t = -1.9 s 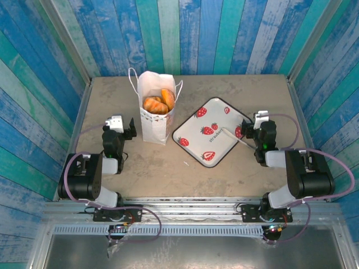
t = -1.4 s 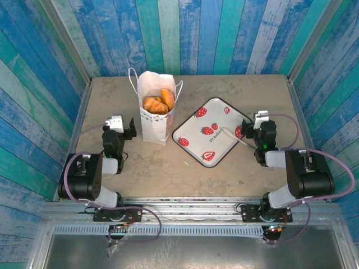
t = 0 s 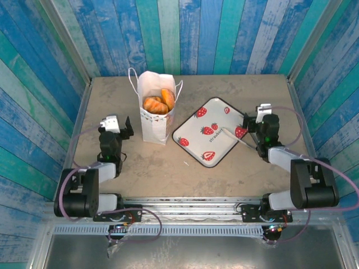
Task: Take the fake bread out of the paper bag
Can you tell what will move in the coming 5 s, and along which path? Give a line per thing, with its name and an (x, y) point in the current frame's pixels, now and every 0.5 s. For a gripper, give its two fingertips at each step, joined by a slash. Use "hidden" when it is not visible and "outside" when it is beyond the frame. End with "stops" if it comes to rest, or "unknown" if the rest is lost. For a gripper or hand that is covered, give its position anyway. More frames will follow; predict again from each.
white paper bag: (156, 109) (156, 109) (156, 109) (156, 109) (156, 109) (156, 109) (156, 109) (156, 107) (155, 106) (153, 102) (151, 91)
braided golden bread: (155, 105) (155, 105) (155, 105) (155, 105) (155, 105) (155, 105) (155, 105) (154, 104) (153, 103) (151, 100) (148, 91)
oval orange bun: (168, 99) (168, 99) (168, 99) (168, 99) (168, 99) (168, 99) (168, 99) (167, 98) (167, 97) (165, 95) (162, 90)
robot's left gripper: (109, 120)/(127, 117) (95, 122)/(113, 114) (91, 106)/(107, 95) (107, 91)/(122, 82) (126, 88)/(142, 81) (132, 87)/(142, 83) (133, 85)/(142, 83) (134, 87)/(141, 85) (138, 87)/(138, 87) (139, 78)/(139, 78) (148, 67)/(148, 67)
robot's right gripper: (246, 114)/(267, 113) (255, 105)/(276, 109) (253, 111)/(273, 117) (255, 112)/(274, 120) (256, 110)/(276, 117) (257, 113)/(277, 121) (254, 115)/(275, 121) (253, 114)/(274, 119) (252, 114)/(274, 119) (251, 114)/(273, 119) (246, 115)/(267, 119)

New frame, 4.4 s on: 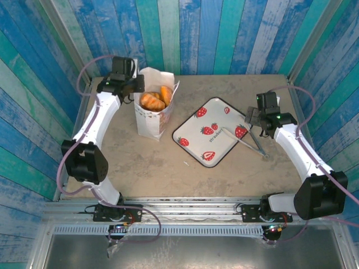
white paper bag: (154, 104) (150, 92) (158, 88) (164, 93) (167, 103) (167, 105) stops
white-tipped metal tongs: (247, 138) (247, 138) (247, 138) (247, 138) (247, 138) (246, 138) (245, 137) (244, 137) (244, 137) (242, 136) (240, 134)
braided golden bread: (152, 102) (147, 92) (155, 90) (160, 95) (163, 104) (164, 105) stops
reddish-brown triangular pastry: hidden (142, 98) (150, 94) (155, 98) (157, 106) hidden hidden hidden hidden hidden hidden
oval orange bun: (166, 96) (161, 91) (170, 88) (176, 93) (178, 103) stops
yellow bread roll: hidden (149, 105) (156, 99) (159, 103) (159, 114) stops
robot's left gripper: (138, 81)/(138, 81) (146, 67)/(146, 67) (160, 66)/(160, 66) (166, 75)/(166, 75) (172, 83)/(172, 83) (173, 86)/(173, 86) (171, 87)/(171, 87) stops
robot's right gripper: (252, 114)/(273, 119) (247, 114)/(268, 119) (244, 116)/(265, 120) (249, 125)/(268, 131) (245, 131)/(264, 135) (242, 138)/(259, 143) (239, 143)/(256, 148) (238, 146)/(253, 148) (239, 147)/(255, 148) (240, 147)/(251, 147) (239, 145)/(253, 145)

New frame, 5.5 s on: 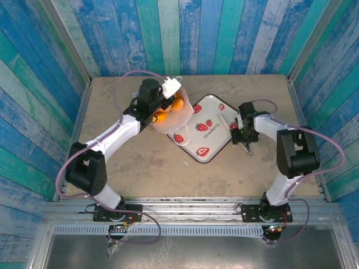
white-tipped metal tongs: (238, 132) (238, 129) (236, 125) (229, 120) (217, 123) (206, 127) (198, 125) (190, 119) (185, 116) (181, 112) (179, 111)
robot's right gripper: (234, 142)/(247, 141) (236, 140)/(240, 139) (235, 132)/(238, 131) (228, 127)/(232, 127) (215, 132)/(221, 130) (207, 135)/(212, 133) (197, 137)/(203, 134) (187, 128)/(195, 125) (182, 123)/(191, 119) (181, 121)/(189, 116) (179, 120)/(187, 116)

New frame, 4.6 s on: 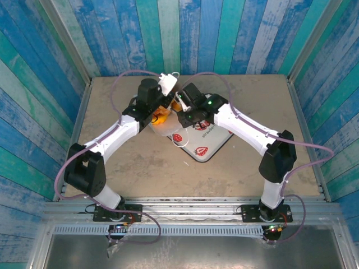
white-tipped metal tongs: (181, 112) (179, 111) (179, 110) (178, 108) (181, 109) (189, 111) (206, 110) (220, 116) (222, 132) (221, 148) (222, 150)
braided golden bread: (162, 108) (162, 108) (162, 108) (160, 106) (162, 106) (169, 103) (185, 98) (200, 103) (202, 124) (201, 144) (203, 145)
robot's right gripper: (180, 120)/(188, 116) (179, 120)/(187, 116) (178, 121)/(186, 117) (179, 119)/(185, 116) (181, 120)/(186, 117) (189, 121)/(194, 119) (203, 121)/(208, 120) (223, 120)/(228, 121) (220, 141)/(224, 142) (219, 156)/(223, 157) (220, 157)/(224, 158)

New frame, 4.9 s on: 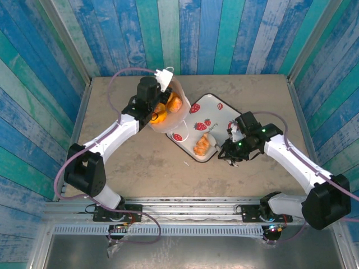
white-tipped metal tongs: (222, 150) (224, 149) (232, 147) (218, 135) (205, 123) (194, 121) (184, 118) (175, 117) (173, 119) (176, 119) (179, 119)
robot's right gripper: (219, 157)/(223, 159) (222, 155)/(230, 158) (229, 153)/(237, 156) (228, 136)/(235, 138) (203, 133)/(210, 132) (186, 133)/(192, 132) (177, 124)/(183, 123) (174, 124)/(181, 122) (171, 127)/(178, 125) (171, 125)/(175, 124) (175, 126)/(179, 125)

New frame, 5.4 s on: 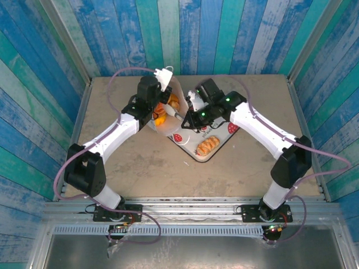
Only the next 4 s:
white-tipped metal tongs: (181, 118) (196, 118) (202, 117) (208, 115) (221, 111) (229, 115) (235, 121) (239, 123) (243, 126)
reddish-brown triangular pastry: (158, 109) (169, 103) (174, 98) (179, 93) (196, 84) (207, 91) (216, 103) (219, 109) (222, 111)
robot's right gripper: (183, 126)/(187, 126) (197, 125)/(200, 125) (200, 125)/(204, 125) (205, 123)/(208, 123) (218, 119)/(222, 119) (231, 117)/(235, 118) (235, 128)/(238, 130) (234, 128)/(237, 130) (238, 132)/(241, 134)

